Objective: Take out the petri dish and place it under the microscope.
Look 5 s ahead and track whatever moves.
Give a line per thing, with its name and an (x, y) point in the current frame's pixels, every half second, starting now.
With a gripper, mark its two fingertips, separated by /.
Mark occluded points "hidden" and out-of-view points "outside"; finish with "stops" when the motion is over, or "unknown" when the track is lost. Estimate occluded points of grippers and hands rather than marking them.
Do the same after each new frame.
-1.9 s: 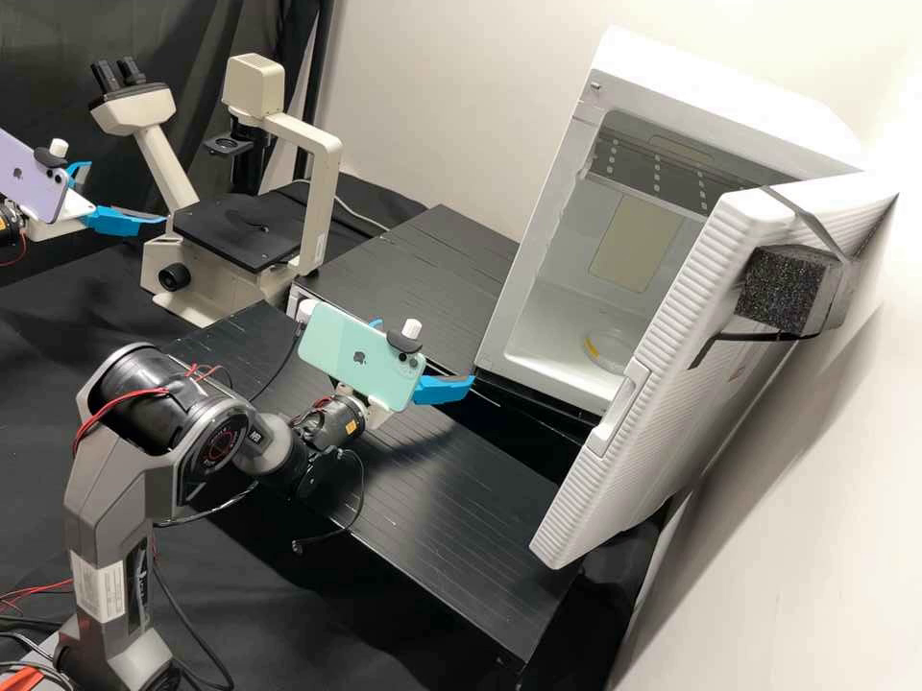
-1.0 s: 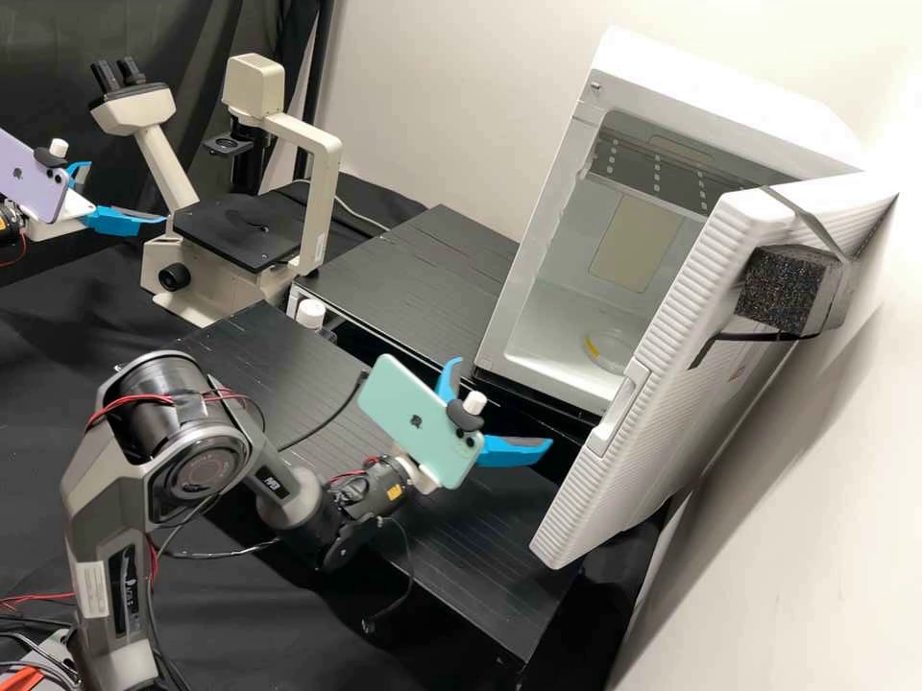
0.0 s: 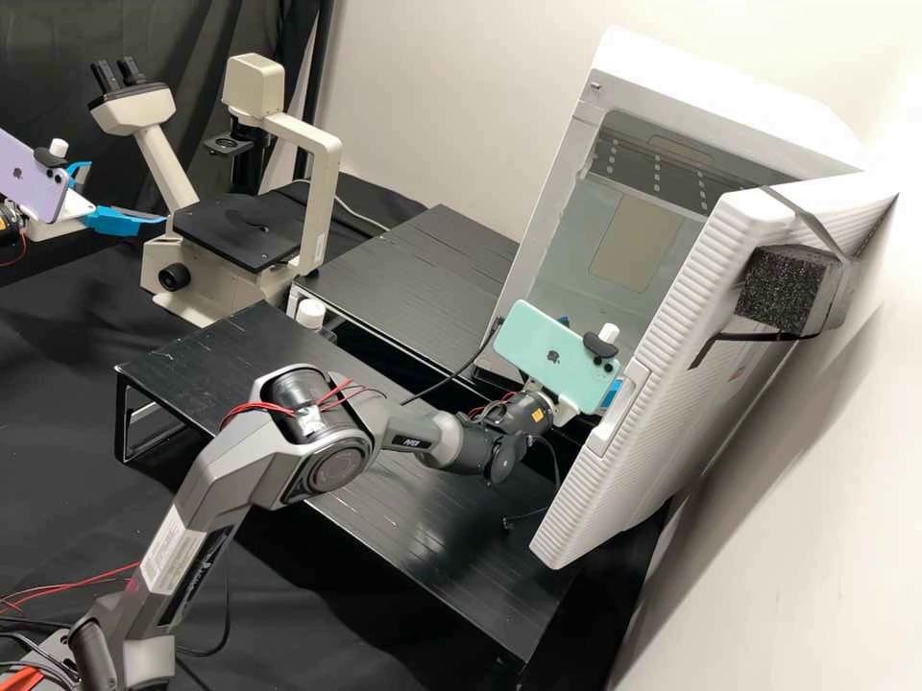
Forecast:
clear petri dish: (614, 350) (614, 350) (614, 350) (614, 350) (614, 350) (614, 350) (613, 347) (608, 347) (594, 353) (573, 365) (531, 379)
robot's right gripper: (657, 390)/(564, 323) (644, 378)/(554, 318) (646, 376)/(555, 322) (630, 362)/(578, 331) (630, 365)/(577, 334) (630, 366)/(577, 335) (626, 364)/(574, 333) (617, 366)/(565, 334) (608, 373)/(556, 335) (602, 385)/(548, 343) (558, 406)/(506, 358)

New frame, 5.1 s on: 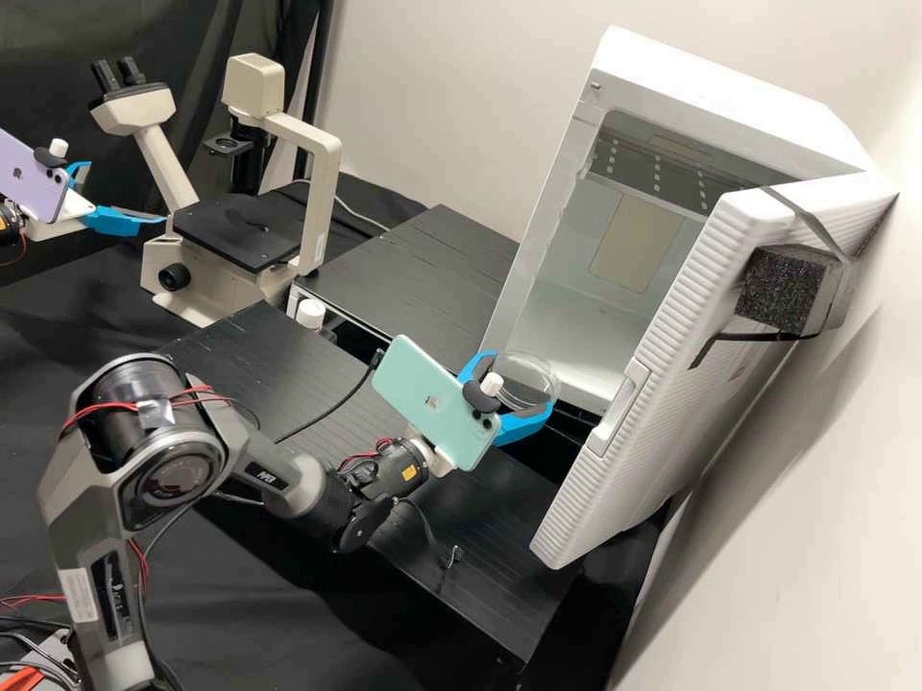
clear petri dish: (521, 382) (483, 379) (372, 328) (284, 281) (269, 247) (260, 223) (250, 219) stops
robot's right gripper: (548, 408)/(495, 360) (507, 410)/(452, 360) (402, 352)/(337, 316) (321, 298)/(250, 281) (308, 260)/(239, 248) (292, 222)/(225, 214) (286, 233)/(224, 230) (280, 227)/(220, 222) (274, 225)/(216, 221) (278, 228)/(221, 223) (303, 236)/(207, 226)

